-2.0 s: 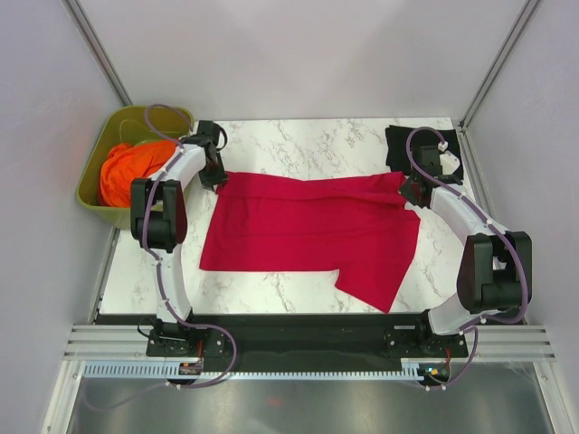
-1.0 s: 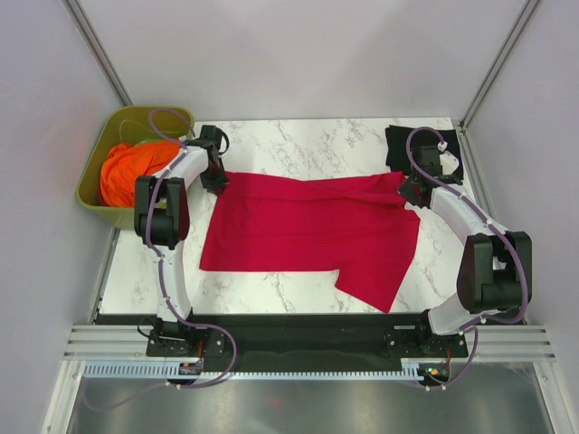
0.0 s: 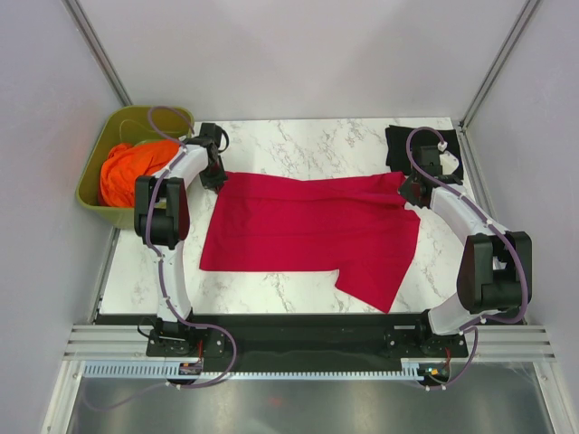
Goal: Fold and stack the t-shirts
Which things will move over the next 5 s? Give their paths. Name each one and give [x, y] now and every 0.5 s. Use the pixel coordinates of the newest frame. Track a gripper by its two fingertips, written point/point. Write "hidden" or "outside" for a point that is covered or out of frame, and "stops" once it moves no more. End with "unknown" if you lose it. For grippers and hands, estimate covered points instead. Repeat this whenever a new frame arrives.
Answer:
robot's left gripper: [217, 191]/[217, 191] [218, 185]/[218, 185] [218, 184]/[218, 184] [221, 199]/[221, 199] [219, 199]/[219, 199] [218, 203]/[221, 202] [229, 172]/[235, 170] [225, 184]/[229, 183] [222, 179]/[230, 178] [249, 185]/[258, 183] [251, 192]/[259, 191]
robot's right gripper: [407, 196]/[407, 196] [407, 196]/[407, 196] [415, 186]/[415, 186] [414, 205]/[414, 205] [419, 206]/[419, 206] [418, 215]/[418, 215] [401, 195]/[406, 197] [394, 197]/[398, 199] [386, 191]/[393, 193] [362, 193]/[373, 194] [356, 198]/[368, 198]

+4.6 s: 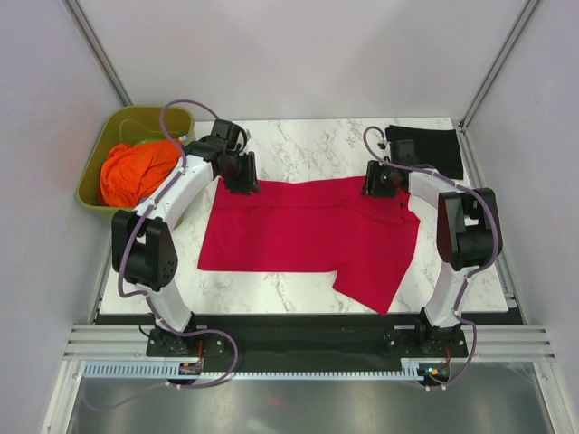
robot's left gripper: [250, 193]/[259, 191] [251, 191]/[260, 190] [251, 191]/[259, 189] [250, 188]/[259, 186] [271, 197]/[280, 195] [325, 202]/[336, 195] [344, 200]/[355, 192] [348, 205]/[357, 198] [342, 216]/[350, 213] [350, 197]/[350, 197] [357, 195]/[357, 195]
robot's right gripper: [362, 194]/[373, 195] [357, 198]/[368, 198] [356, 202]/[368, 202] [352, 212]/[363, 211] [358, 224]/[367, 225] [403, 210]/[413, 218] [401, 216]/[410, 225] [399, 224]/[405, 230] [398, 225]/[402, 229] [399, 228]/[399, 228] [397, 226]/[397, 226]

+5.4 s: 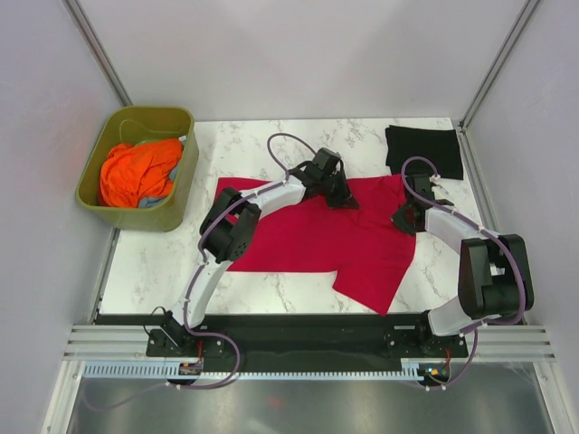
robot's left gripper: [358, 207]/[358, 207] [349, 216]/[351, 215] [344, 210]/[355, 203] [346, 211]/[356, 203] [353, 207]/[353, 207] [351, 209]/[351, 209] [345, 217]/[345, 217] [336, 218]/[343, 214] [291, 181]/[298, 177] [281, 187]/[287, 183] [278, 186]/[284, 182]
robot's right gripper: [397, 226]/[397, 226] [398, 226]/[398, 226] [396, 226]/[396, 226] [395, 225]/[395, 225] [395, 226]/[395, 226] [399, 216]/[399, 216] [397, 236]/[397, 236] [393, 223]/[403, 229] [399, 186]/[404, 189] [400, 184]/[405, 186] [410, 188]/[410, 188]

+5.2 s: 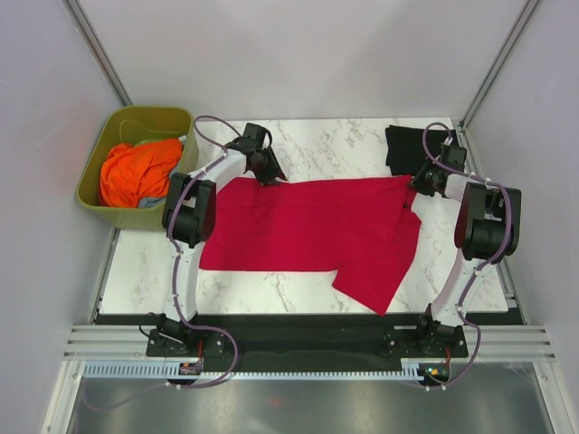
robot's left gripper: [278, 183]/[285, 179] [258, 182]/[269, 175] [214, 248]/[222, 237] [205, 273]/[211, 262] [209, 268]/[209, 268] [210, 259]/[210, 259] [211, 255]/[211, 255] [212, 250]/[212, 250] [215, 235]/[215, 235] stops
robot's right gripper: [410, 186]/[410, 186] [418, 175]/[428, 186] [401, 202]/[415, 215] [400, 201]/[414, 214] [403, 223]/[417, 238] [408, 258]/[417, 268] [405, 267]/[411, 273] [409, 265]/[409, 265] [410, 239]/[410, 239] [413, 226]/[413, 226] [406, 236]/[413, 241]

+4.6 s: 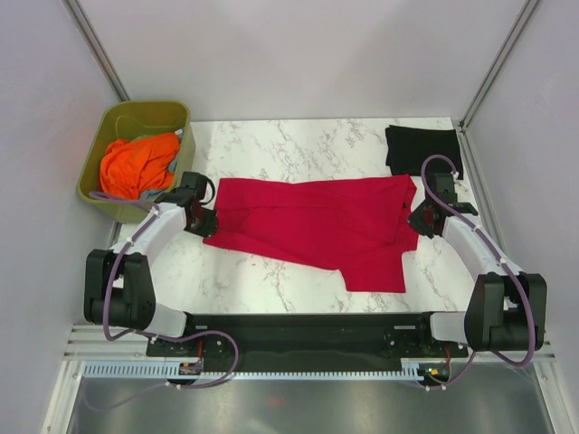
red t-shirt: [323, 226] [322, 227] [323, 228] [323, 228] [323, 228] [322, 225] [320, 219] [318, 213] stops
robot's left gripper: [215, 230]/[215, 230] [219, 232]/[219, 232] [221, 233]/[221, 233] [221, 232]/[221, 232] [224, 232]/[224, 232] [229, 229]/[229, 229] [225, 220]/[225, 220] [220, 218]/[220, 218] [219, 213]/[219, 213] stops
robot's right gripper: [413, 226]/[413, 226] [402, 242]/[409, 248] [398, 246]/[408, 253] [400, 261]/[407, 268] [396, 273]/[403, 279] [404, 271]/[404, 271] [409, 231]/[409, 231] [408, 224]/[408, 224] [410, 219]/[410, 219] [406, 210]/[406, 210] [406, 205]/[406, 205]

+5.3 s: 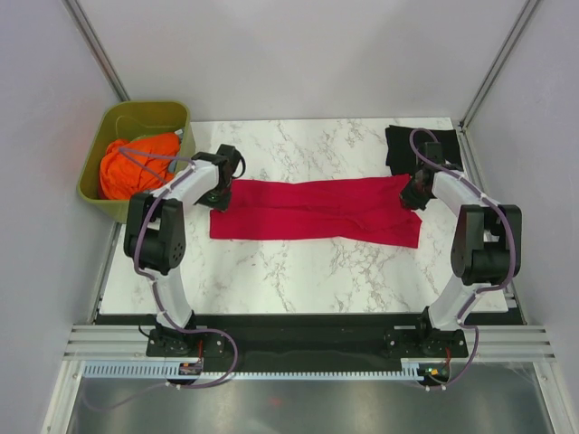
robot's left gripper: [219, 210]/[220, 209] [220, 208]/[222, 203] [229, 223]/[230, 222] [222, 230]/[222, 229] [215, 232]/[217, 230] [226, 208]/[235, 203] [243, 215]/[257, 211] [244, 212]/[257, 208] [244, 211]/[257, 208] [247, 212]/[260, 209] [251, 217]/[264, 214]
robot's right gripper: [405, 205]/[406, 206] [407, 202]/[414, 207] [414, 236]/[420, 241] [417, 246]/[417, 246] [423, 240]/[426, 243] [395, 221]/[403, 229] [361, 232]/[368, 242] [361, 230]/[365, 239] [362, 215]/[362, 215] [356, 204]/[356, 204] [362, 190]/[373, 192]

